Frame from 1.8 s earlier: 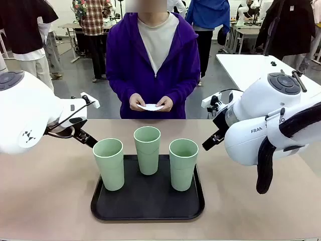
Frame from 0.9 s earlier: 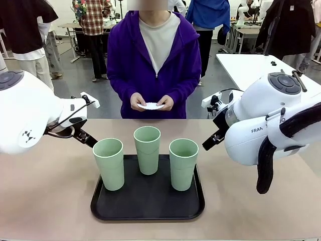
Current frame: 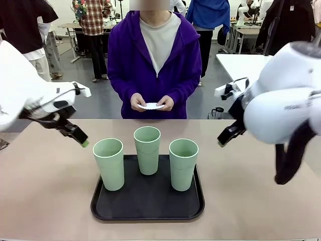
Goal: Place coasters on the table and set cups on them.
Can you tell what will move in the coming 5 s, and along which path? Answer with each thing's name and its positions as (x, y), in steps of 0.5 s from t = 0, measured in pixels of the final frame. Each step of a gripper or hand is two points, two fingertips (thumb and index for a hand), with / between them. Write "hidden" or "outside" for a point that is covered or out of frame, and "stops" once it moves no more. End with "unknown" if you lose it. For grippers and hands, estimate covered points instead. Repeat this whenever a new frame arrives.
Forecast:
white scalloped coaster: (151, 106) (151, 106) (151, 106) (151, 105) (151, 105) (151, 105) (151, 105) (151, 105) (115, 117) (66, 135) (61, 140)
white scalloped coaster: (151, 106) (152, 106) (152, 106) (152, 106) (152, 106) (152, 106) (152, 106) (153, 105) (152, 100) (152, 96) (152, 97)
white scalloped coaster: (151, 106) (152, 106) (152, 106) (152, 106) (152, 106) (152, 106) (152, 105) (152, 105) (152, 100) (152, 96) (152, 97)
hand on the left: (146, 105)/(146, 109) (146, 106)/(146, 109) (146, 106)/(146, 109) (146, 106)/(146, 109) (147, 106)/(146, 109) (147, 105)/(147, 109) (147, 105)/(147, 108) (145, 104)/(147, 108) (109, 115)/(108, 117) (64, 131)/(55, 128) (60, 135)/(46, 130)
hand on the right: (157, 105)/(157, 109) (158, 105)/(159, 109) (158, 105)/(159, 109) (158, 105)/(159, 109) (158, 105)/(159, 109) (158, 104)/(159, 109) (158, 104)/(159, 108) (158, 103)/(157, 108) (159, 99)/(153, 103) (159, 96)/(151, 99) (159, 96)/(152, 99)
robot's left gripper: (86, 145)/(69, 135) (48, 151)/(30, 140) (52, 150)/(33, 139) (53, 137)/(46, 137) (11, 120)/(25, 139) outside stops
robot's right gripper: (240, 133)/(221, 144) (270, 140)/(248, 152) (268, 138)/(246, 150) (266, 140)/(254, 132) (291, 141)/(305, 115) (301, 158)/(315, 133) stops

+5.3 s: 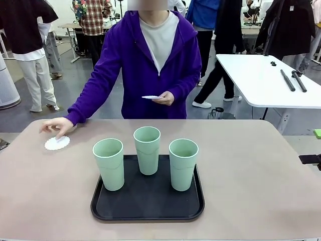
white scalloped coaster: (152, 97) (147, 99) (145, 101) (146, 102) (147, 102) (150, 102) (154, 102) stops
white scalloped coaster: (152, 97) (147, 99) (144, 100) (145, 101) (147, 102) (150, 102) (153, 102) stops
hand on the left: (57, 138)/(41, 132) (109, 114)/(103, 114) (140, 101)/(141, 105) (141, 102)/(142, 106) (143, 103)/(144, 106) (146, 103)/(147, 106) (149, 103)/(149, 106) stops
hand on the right: (159, 97)/(152, 100) (153, 98)/(147, 102) (149, 100)/(144, 104) (150, 101)/(145, 105) (151, 101)/(147, 105) (154, 102)/(151, 106) (157, 102)/(155, 106) stops
robot's left gripper: outside outside outside outside (25, 129)/(30, 128) (56, 144)/(57, 131) (58, 146)/(59, 132) (58, 145)/(59, 131) (65, 148)/(73, 131) (80, 151)/(89, 136) (82, 159)/(93, 145)

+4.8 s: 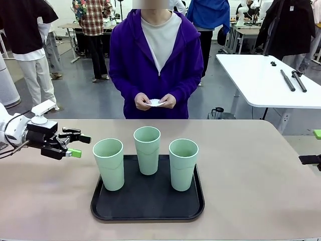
light green cup: (110, 164) (110, 164) (110, 164) (110, 164) (110, 164) (110, 164) (110, 164) (110, 164) (111, 163) (110, 159) (97, 130)
robot's left gripper: (82, 156)/(92, 142) (82, 159)/(92, 145) (83, 162)/(94, 149) (86, 168)/(97, 153) (90, 174)/(102, 157) (96, 176)/(108, 159) (101, 177)/(113, 159) (105, 181)/(118, 164) (117, 179)/(124, 169) (118, 177)/(123, 169) (101, 151)/(110, 137)

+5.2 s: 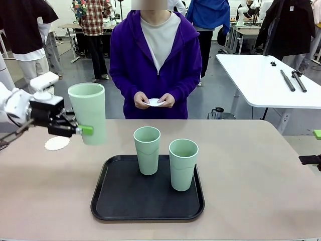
light green cup: (89, 113) (76, 105) (63, 98) (50, 92) (40, 94) (38, 96) (38, 98) (39, 102) (43, 109) (47, 117) (49, 123)
robot's left gripper: (95, 133)/(104, 120) (92, 123)/(101, 110) (84, 115)/(92, 101) (55, 107)/(58, 98) (49, 106)/(49, 99) (46, 106)/(45, 99) (47, 107)/(46, 100) (50, 114)/(50, 106) (54, 122)/(54, 113) (56, 129)/(57, 121) (58, 134)/(59, 126)

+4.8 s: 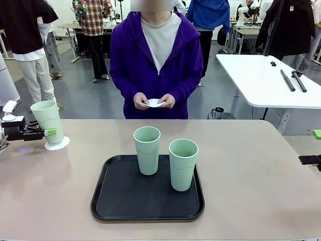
robot's left gripper: (57, 132)/(58, 124) (58, 136)/(60, 128) (57, 140)/(60, 130) (56, 142)/(59, 131) (53, 147)/(57, 136) (42, 149)/(45, 137) (24, 143)/(26, 130) (14, 127)/(15, 112) (6, 129)/(7, 114) outside/(0, 125) outside/(0, 124)

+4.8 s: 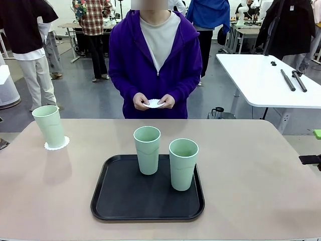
white scalloped coaster: (154, 104) (154, 104) (154, 103) (155, 103) (155, 103) (155, 103) (155, 103) (164, 105) (204, 119) (249, 141) (249, 144)
hand on the right: (158, 103)/(159, 107) (158, 103)/(158, 107) (157, 103)/(158, 107) (158, 103)/(159, 107) (158, 102)/(159, 107) (158, 103)/(159, 107) (160, 103)/(158, 107) (171, 103)/(166, 108) (208, 115)/(206, 117) (245, 134)/(250, 132) (223, 125)/(228, 127)
robot's left gripper: outside outside/(1, 124) (4, 155)/outside (10, 149)/outside outside outside outside outside stops

